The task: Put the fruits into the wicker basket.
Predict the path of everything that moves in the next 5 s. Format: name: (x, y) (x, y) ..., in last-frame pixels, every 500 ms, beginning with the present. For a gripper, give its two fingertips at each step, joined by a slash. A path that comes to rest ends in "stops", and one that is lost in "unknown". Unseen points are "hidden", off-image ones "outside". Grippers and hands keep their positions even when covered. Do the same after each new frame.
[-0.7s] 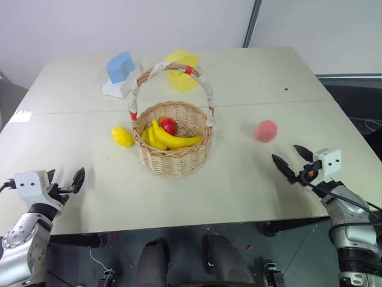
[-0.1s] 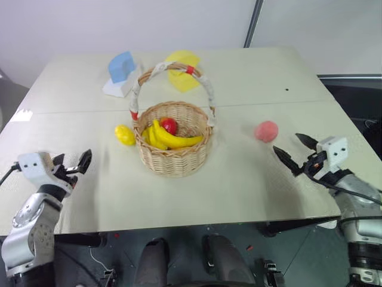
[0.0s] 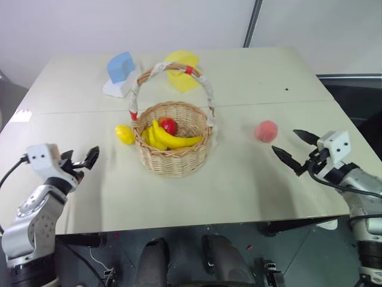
yellow lemon: (124, 135) (125, 135) (127, 135) (107, 127) (103, 126) (145, 129) (195, 131) hidden hidden (189, 128) (188, 127)
pink peach: (266, 131) (266, 131) (266, 131) (266, 131) (266, 131) (268, 132) (271, 133) (243, 128) (209, 122) (191, 117) (196, 127)
left gripper: (73, 150)/(98, 146) (95, 139)/(117, 140) (117, 128)/(137, 134) (101, 127)/(119, 130) (95, 130)/(116, 134) (135, 130)/(154, 144) (181, 128)/(198, 153) (164, 129)/(181, 153) (140, 129)/(157, 150) (132, 128)/(151, 149) (139, 126)/(158, 148)
right gripper: (272, 145)/(292, 130) (245, 153)/(260, 129) (218, 161)/(227, 127) (212, 161)/(222, 123) (212, 159)/(221, 122) (232, 144)/(247, 119) (257, 127)/(279, 117) (232, 126)/(252, 113) (197, 125)/(214, 106) (176, 122)/(192, 99) (188, 128)/(204, 104)

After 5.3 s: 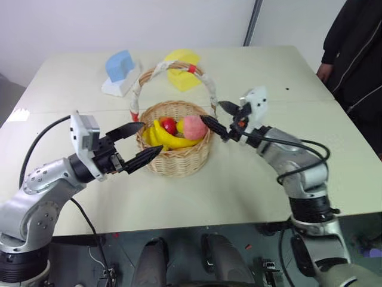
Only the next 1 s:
yellow lemon: (187, 127) (199, 122) hidden
pink peach: (195, 127) (210, 121) (295, 102)
wicker basket: (175, 127) (192, 118) (285, 93)
bunch of yellow bananas: (171, 137) (184, 130) (270, 102)
red apple: (169, 126) (181, 120) (276, 97)
left gripper: (145, 123)/(163, 146) (150, 124)/(168, 145) (162, 120)/(180, 142)
right gripper: (200, 115)/(218, 102) (224, 102)/(230, 99) (309, 108)/(316, 97)

